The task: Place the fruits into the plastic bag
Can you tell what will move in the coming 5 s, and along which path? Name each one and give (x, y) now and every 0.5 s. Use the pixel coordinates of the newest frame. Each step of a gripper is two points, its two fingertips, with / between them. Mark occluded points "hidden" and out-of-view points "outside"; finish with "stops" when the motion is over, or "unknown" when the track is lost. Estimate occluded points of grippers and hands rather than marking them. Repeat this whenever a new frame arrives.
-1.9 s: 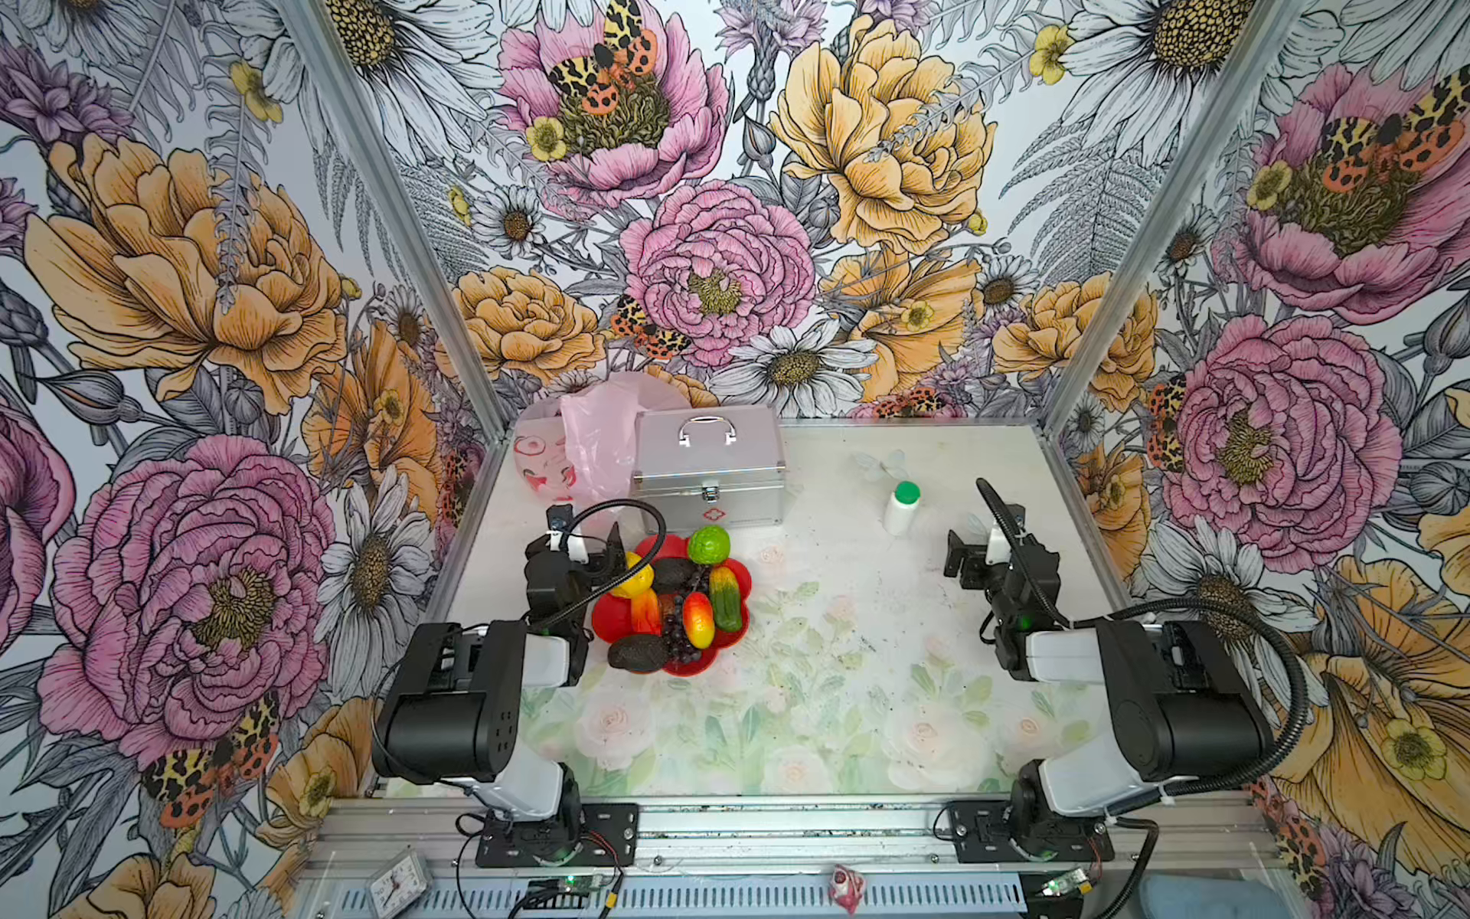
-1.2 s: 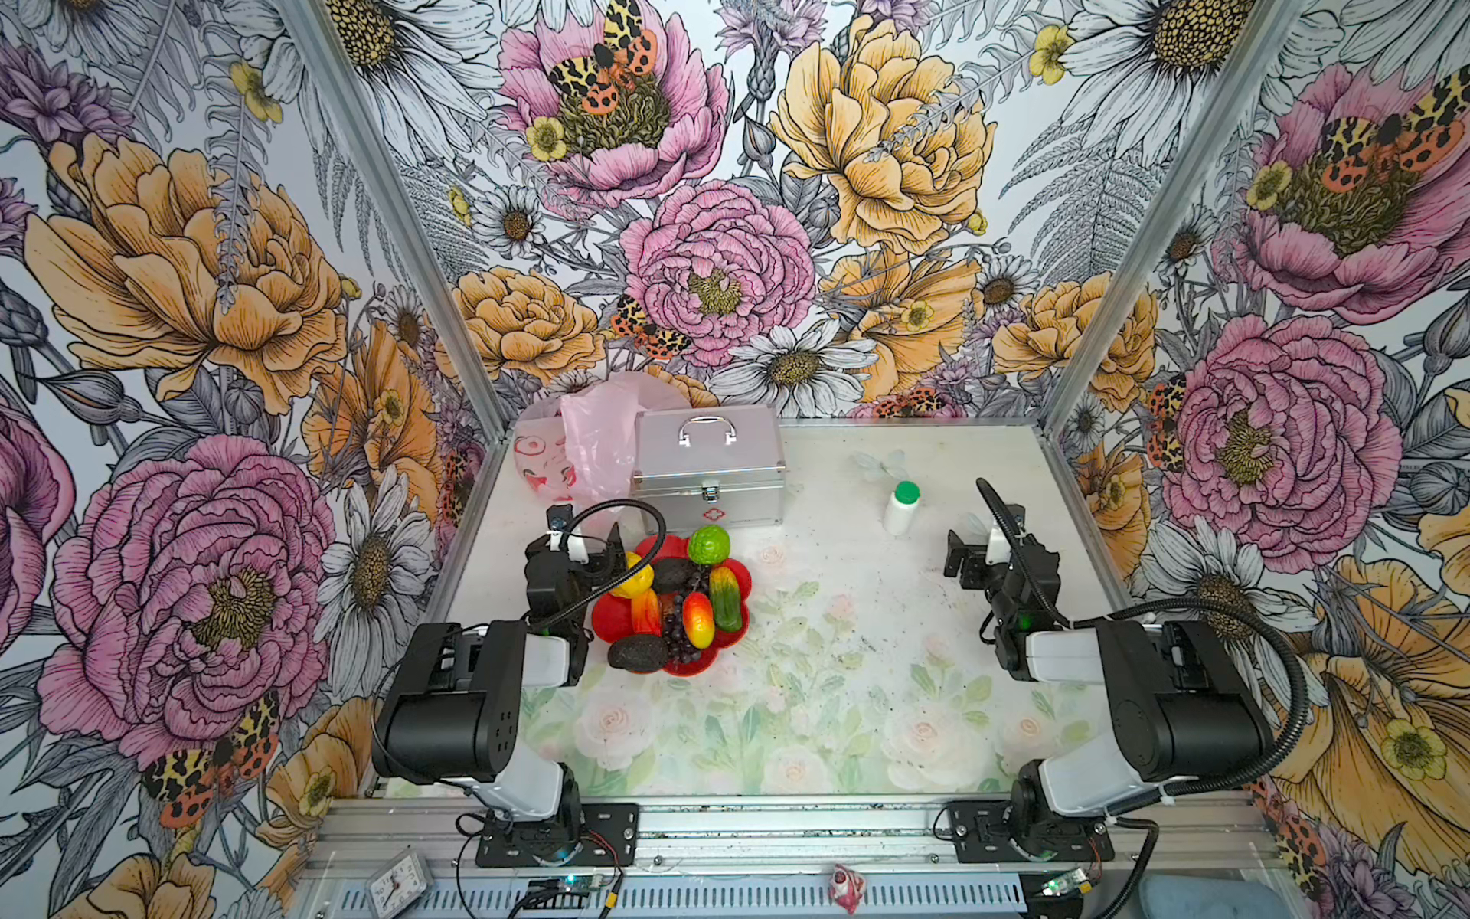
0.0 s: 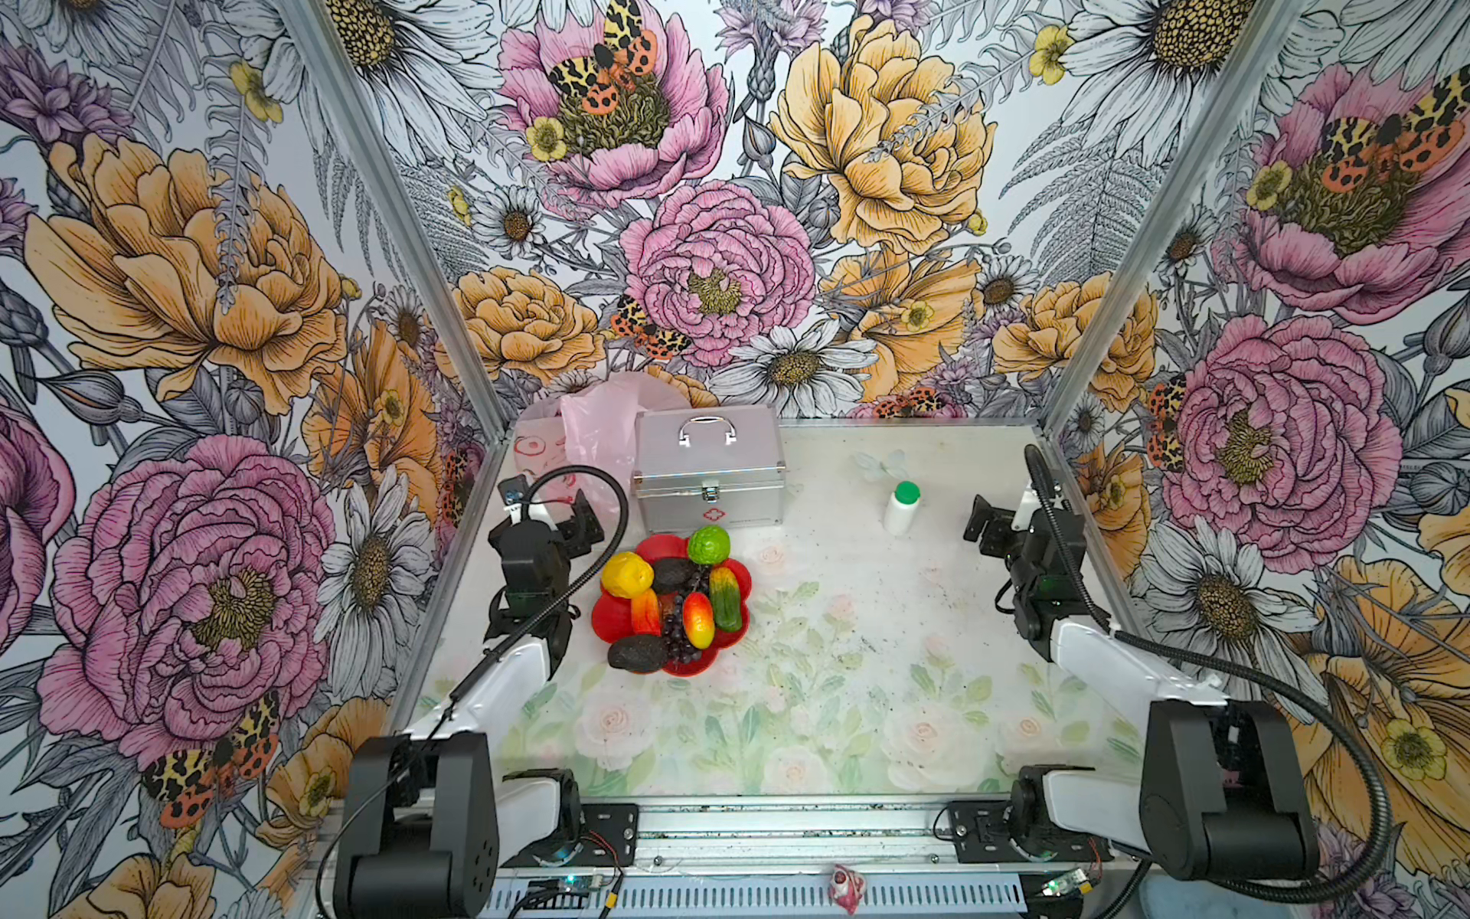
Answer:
red scalloped bowl of fruit: (671, 604) (671, 604) (671, 604) (671, 604) (671, 604) (670, 604) (681, 603) (745, 596) (807, 604) stops
red-yellow mango: (698, 620) (698, 620) (698, 620) (698, 620) (698, 620) (697, 620) (706, 620) (765, 616) (825, 629) stops
robot's left gripper: (519, 510)/(578, 491) (503, 542)/(553, 502) (569, 607)/(598, 559) (578, 610)/(599, 560) (580, 610)/(601, 560) (587, 609)/(609, 560) (591, 607)/(614, 559) (593, 604)/(618, 558) (602, 586)/(631, 544) (581, 547)/(621, 513) (535, 446)/(582, 415)
robot's right gripper: (980, 497)/(1040, 511) (924, 437)/(966, 458) (778, 523)/(803, 537) (753, 567)/(771, 574) (747, 574)/(759, 579) (740, 578)/(744, 580) (743, 581)/(744, 581) (814, 584)/(815, 584) (881, 605)/(882, 605) (889, 604)/(907, 614) (904, 562)/(928, 579)

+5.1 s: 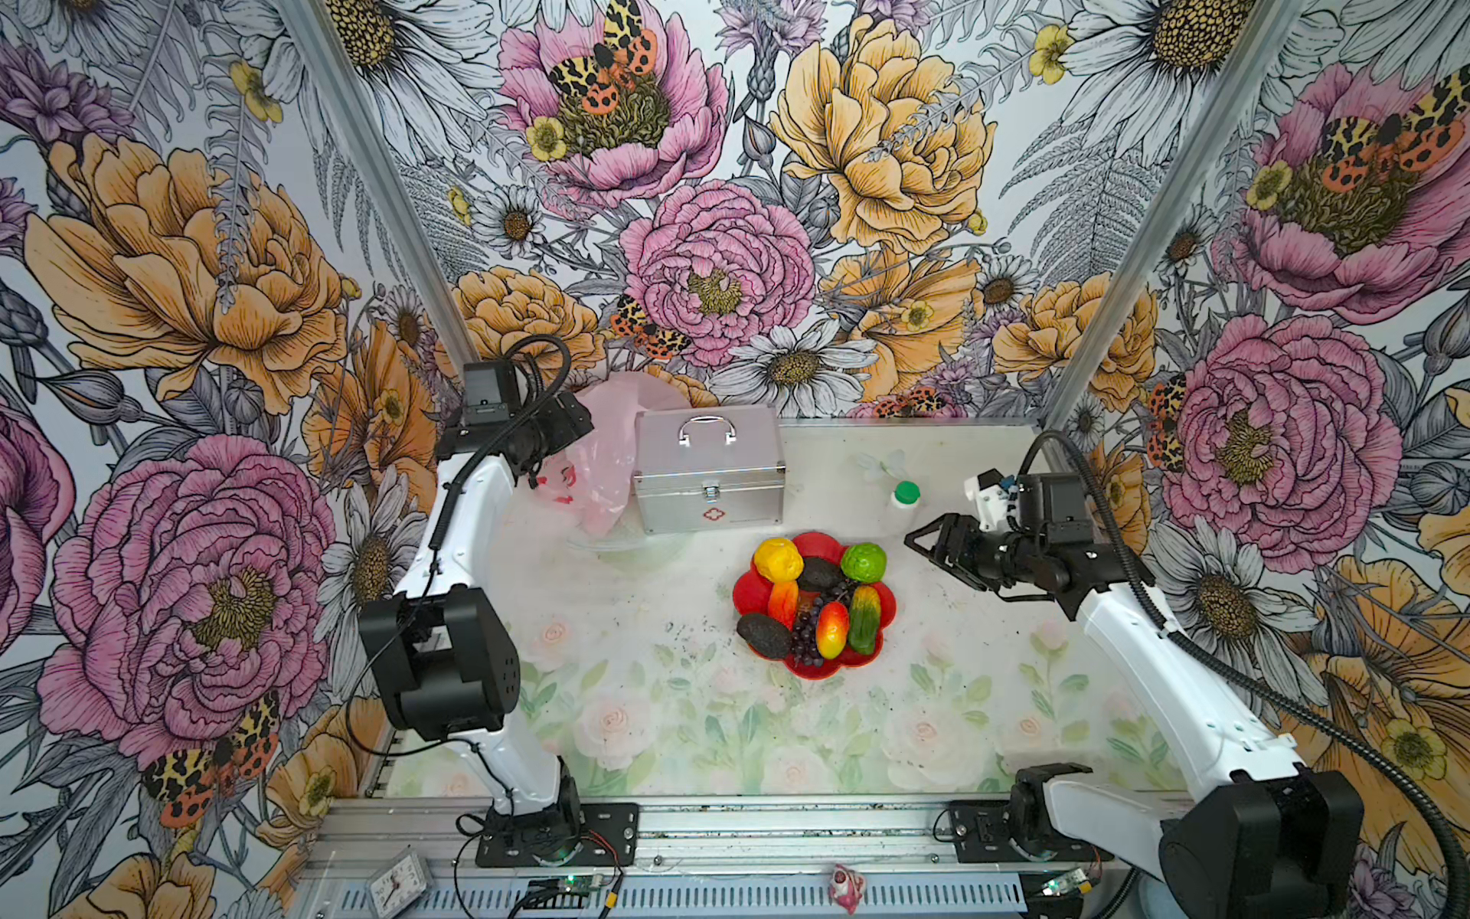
pink plastic bag: (588, 446) (590, 448) (581, 482) (633, 539) (652, 562) (652, 563) (650, 563) (649, 558) (639, 522) (656, 555) (659, 571)
robot's left gripper: (545, 440)/(589, 412) (593, 420)/(594, 420) (583, 440)/(583, 440) (680, 562)/(701, 554) (551, 539)/(599, 494) (574, 475)/(604, 438) (602, 430)/(623, 401) (616, 413)/(617, 412) (586, 368)/(587, 367) (658, 435)/(659, 434) (725, 475)/(726, 475)
robot's right gripper: (906, 539)/(930, 556) (902, 508)/(926, 526) (902, 436)/(924, 454) (878, 436)/(901, 452) (808, 450)/(842, 467) (791, 455)/(826, 472) (800, 456)/(838, 474) (802, 455)/(841, 473) (795, 430)/(832, 448) (757, 398)/(785, 427) (748, 435)/(773, 484)

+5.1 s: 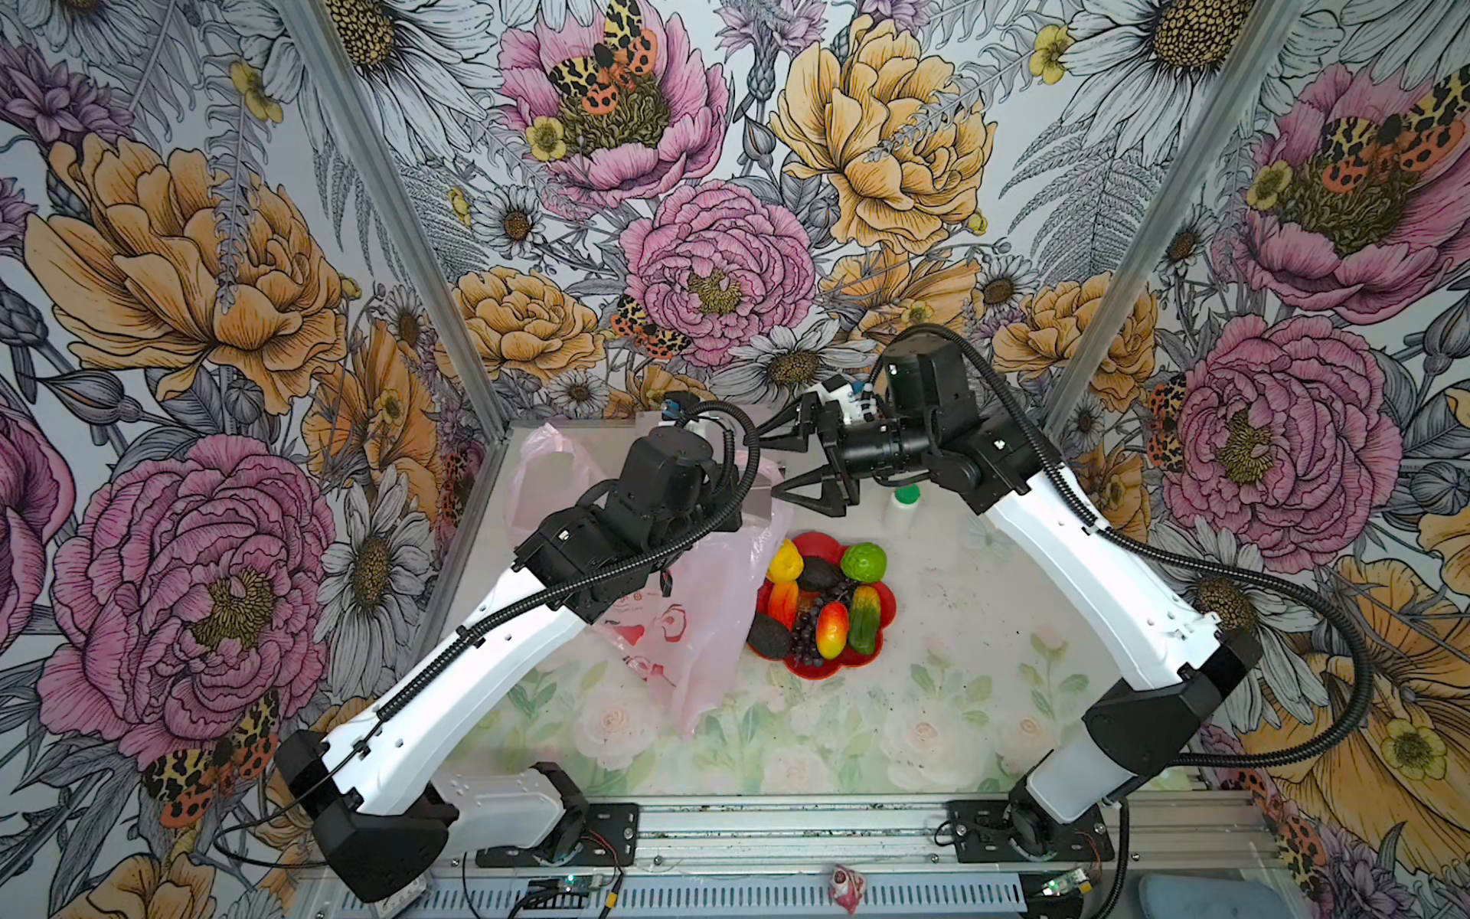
pink plastic bag: (659, 572) (656, 572) (663, 574) (658, 582) (657, 576) (657, 573) (655, 568) (639, 542) (594, 482) (604, 468) (640, 437)
robot's left gripper: (726, 473)/(727, 473) (734, 478)/(735, 478) (758, 481)/(759, 481) (677, 474)/(743, 471) (474, 493)/(552, 450) (476, 512)/(557, 484) (491, 494)/(526, 486) (480, 462)/(481, 461) (401, 437)/(403, 437) (434, 484)/(435, 483) (469, 369)/(470, 368)
robot's right gripper: (745, 443)/(772, 492) (735, 435)/(759, 489) (725, 425)/(743, 471) (742, 438)/(742, 439) (750, 429)/(750, 430) (747, 429)/(747, 431) (747, 440)/(747, 441) (749, 407)/(749, 408) (695, 305)/(695, 306) (766, 348)/(766, 348) (747, 311)/(748, 311)

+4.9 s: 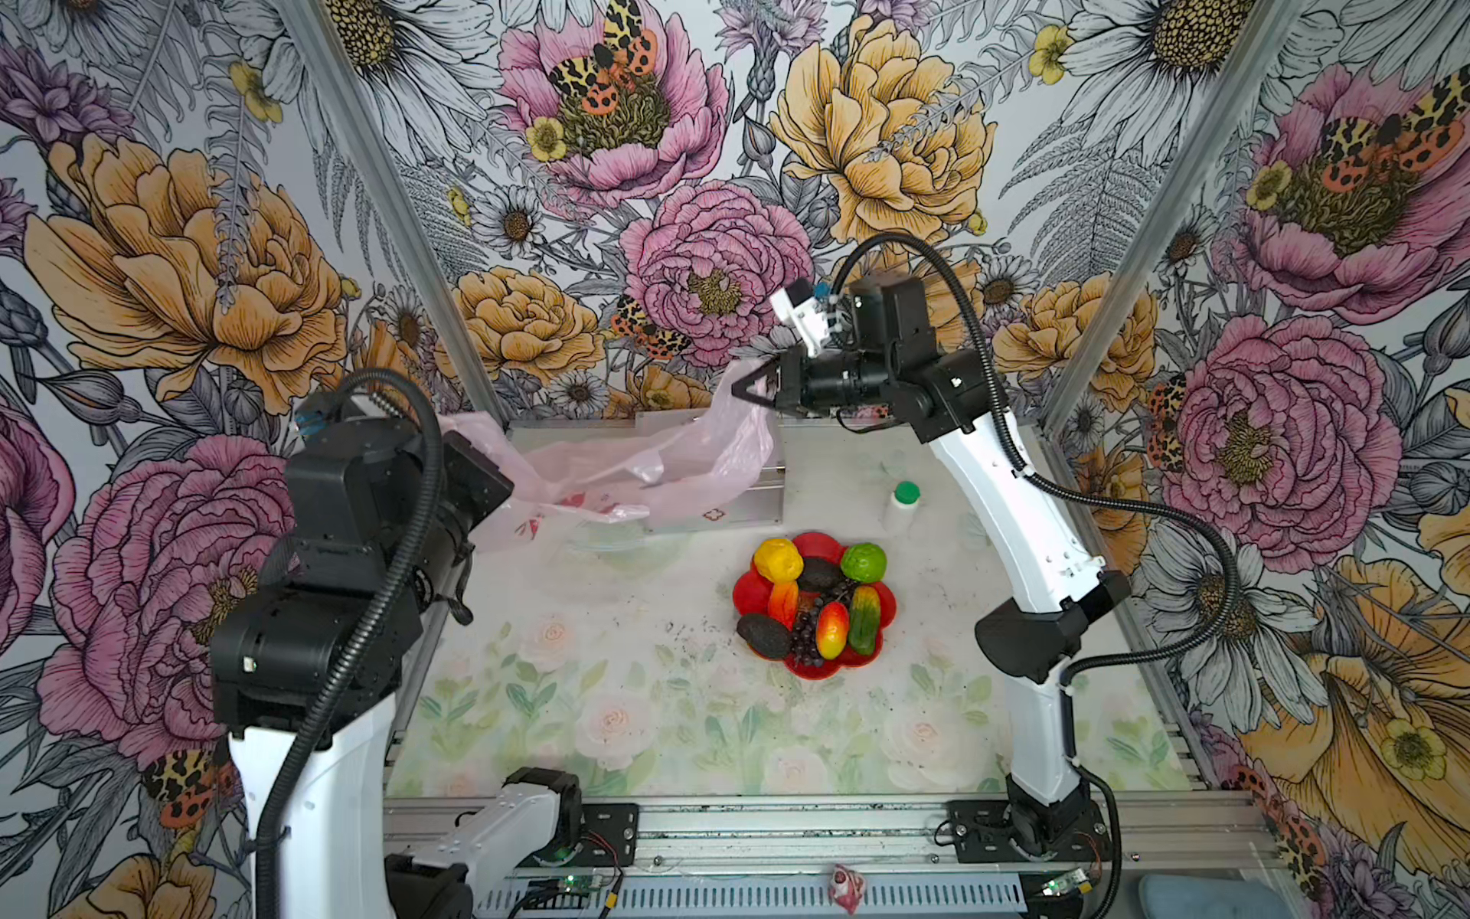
pink plastic bag: (625, 466) (667, 362) (596, 430) (622, 465) (644, 433) (666, 401) (668, 405) (705, 306) (629, 352) (563, 502) (569, 545)
robot's left gripper: (477, 452)/(478, 451) (556, 247)/(557, 247) (484, 533)/(515, 518) (482, 595)/(524, 558) (532, 558)/(533, 557) (459, 440)/(460, 439) (512, 405)/(513, 404) (596, 259)/(597, 258) (540, 366)/(541, 366) (510, 559)/(511, 558) (575, 579)/(575, 579)
robot's right gripper: (737, 388)/(737, 388) (831, 151)/(831, 150) (749, 469)/(750, 469) (754, 476)/(755, 476) (751, 445)/(751, 445) (844, 301)/(844, 301) (833, 270)/(833, 271) (792, 192)/(793, 192) (758, 276)/(759, 275) (692, 529)/(693, 529) (702, 501)/(703, 501)

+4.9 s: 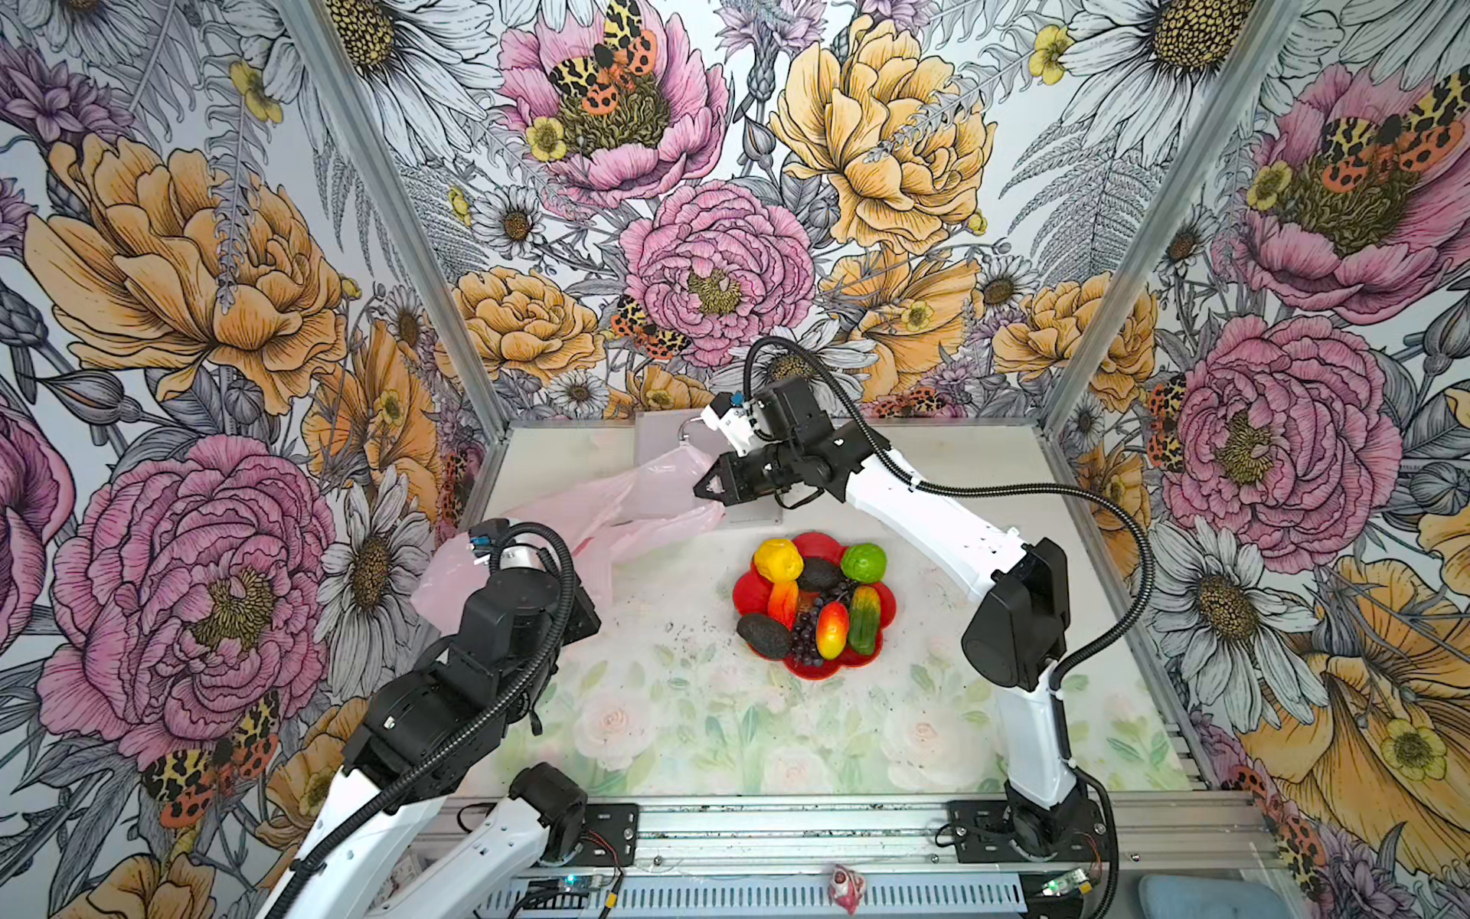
pink plastic bag: (565, 542) (583, 556) (583, 558) (583, 558) (583, 558) (583, 558) (585, 561) (587, 561) (589, 562) (590, 572) (592, 582)
robot's left gripper: (571, 574)/(572, 573) (587, 584)/(588, 584) (607, 589)/(607, 588) (612, 585)/(613, 585) (610, 567)/(611, 566) (613, 565)/(614, 564) (625, 575)/(626, 575) (639, 589)/(640, 588) (627, 596)/(628, 595) (617, 612)/(618, 612) (642, 607)/(643, 607)
robot's right gripper: (697, 491)/(698, 491) (750, 516)/(776, 518) (716, 537)/(734, 538) (670, 544)/(674, 545) (662, 619)/(666, 619) (688, 587)/(707, 589) (670, 536)/(697, 553) (630, 509)/(647, 524) (627, 473)/(628, 474) (699, 470)/(721, 489) (802, 591)/(842, 592)

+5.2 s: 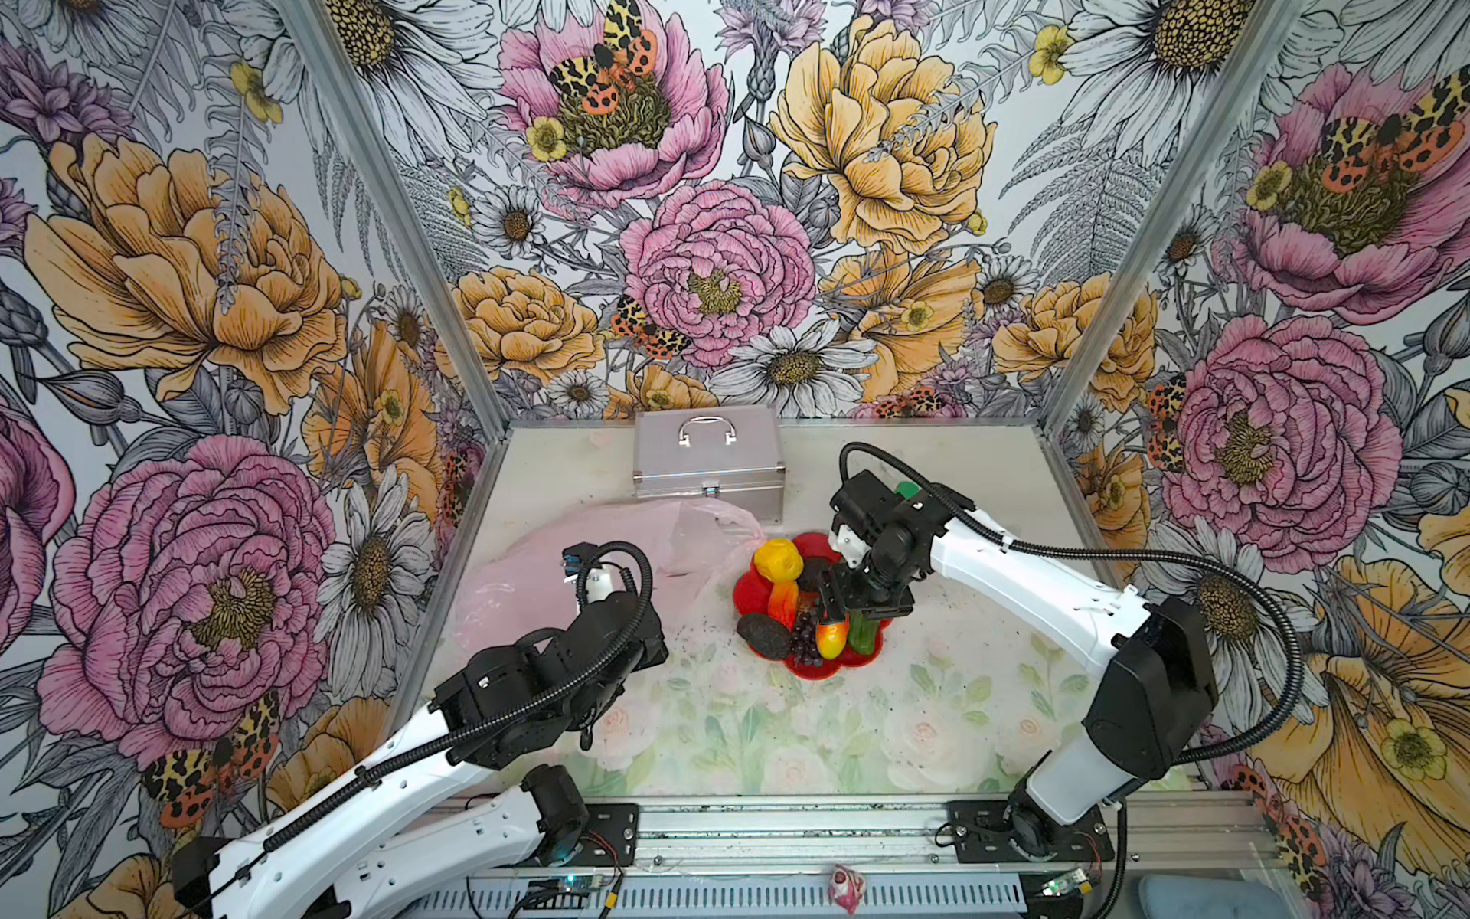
red-yellow mango: (831, 630) (831, 630) (829, 634) (802, 599) (756, 549) (725, 558) (694, 567) hidden hidden hidden hidden
robot's left gripper: (645, 610)/(646, 610) (653, 615)/(654, 615) (649, 615)/(649, 614) (648, 615)/(649, 614) (650, 615)/(651, 614) (664, 612)/(665, 612) (681, 601)/(682, 601) (688, 604)/(688, 604) (678, 623)/(679, 622) stops
robot's right gripper: (821, 621)/(865, 617) (818, 626)/(856, 622) (814, 624)/(838, 622) (795, 590)/(819, 592) (744, 517)/(761, 531) (700, 528)/(714, 548) (677, 556)/(691, 575) (644, 573)/(658, 592) (639, 585)/(657, 607) (620, 566)/(641, 595) (617, 569)/(651, 609)

